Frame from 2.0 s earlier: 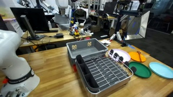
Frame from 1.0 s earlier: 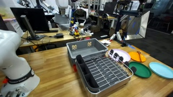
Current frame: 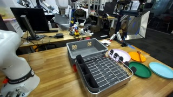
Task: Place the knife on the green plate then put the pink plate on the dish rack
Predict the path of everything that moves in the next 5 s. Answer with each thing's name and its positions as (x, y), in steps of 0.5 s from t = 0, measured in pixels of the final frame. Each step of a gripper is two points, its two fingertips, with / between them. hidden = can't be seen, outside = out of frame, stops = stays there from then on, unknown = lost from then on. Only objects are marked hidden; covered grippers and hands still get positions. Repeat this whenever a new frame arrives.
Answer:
gripper: outside (163, 39)/(160, 43) (149, 44)/(146, 47) (140, 51)/(137, 54) (136, 52)/(133, 55) (136, 52)/(131, 54) (130, 50)/(124, 52) (126, 53)/(119, 54) (125, 56)/(117, 56) (123, 58)/(116, 57) (122, 58)/(116, 57)

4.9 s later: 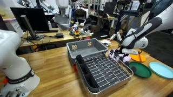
red-handled knife: (118, 57) (118, 57) (117, 56) (119, 54) (127, 54) (141, 62) (151, 71) (155, 74) (152, 73) (148, 72) (146, 71)
gripper: (123, 58)/(116, 57) (120, 58)/(117, 58) (119, 57)/(118, 57) (119, 54)/(118, 54) (126, 53)/(124, 53) (140, 61)/(138, 61) (151, 71)/(148, 71) (153, 74)/(151, 74) (151, 72)/(149, 72) (146, 71)/(145, 71) (144, 70)/(142, 70)

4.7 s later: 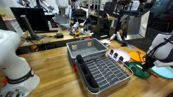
gripper: (145, 70)/(143, 71) (145, 70)/(141, 71) (145, 65)/(137, 67) (138, 56)/(130, 57) (134, 49)/(126, 50) (131, 47)/(125, 49) (132, 47)/(126, 49) (129, 48)/(124, 51) (128, 49)/(123, 51) (128, 50)/(123, 52) (128, 51)/(122, 52)

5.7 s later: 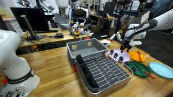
pink plate: (119, 56) (119, 55) (117, 54) (116, 54) (117, 51) (119, 49) (120, 46) (120, 43) (118, 41) (117, 41) (114, 46)
gripper: (127, 52)/(122, 53) (126, 52)/(123, 53) (124, 52)/(124, 52) (124, 52)/(124, 52) (125, 48)/(124, 49) (128, 44)/(127, 44) (126, 42)/(126, 42) (131, 37)/(130, 37) (132, 33)/(132, 33) (124, 34)/(124, 34) (119, 39)/(119, 40)

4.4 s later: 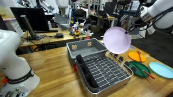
pink plate: (117, 40) (114, 45) (112, 50) (110, 51) (108, 51) (106, 51) (105, 51) (104, 51) (104, 49) (104, 51) (104, 53)
gripper: (126, 32)/(126, 33) (119, 39)/(119, 39) (119, 40)/(119, 40) (119, 40)/(118, 40) (116, 39)/(116, 39) (112, 38)/(112, 38) (111, 40)/(111, 40) (110, 40)/(110, 40) (110, 37)/(110, 38) (109, 40)/(109, 40) (109, 41)/(109, 42)

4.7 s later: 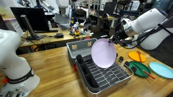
pink plate: (104, 53) (104, 53) (103, 54) (103, 54) (103, 54) (103, 56) (106, 59) (108, 62) (106, 60) (105, 57) (104, 55)
gripper: (109, 41)/(109, 42) (109, 42)/(109, 42) (109, 42)/(109, 42) (110, 42)/(110, 43) (112, 43)/(112, 43) (113, 47)/(113, 48) (115, 50)/(115, 51) (115, 49)/(115, 49) (114, 48)/(114, 48) (111, 44)/(111, 44) (110, 41)/(110, 42)

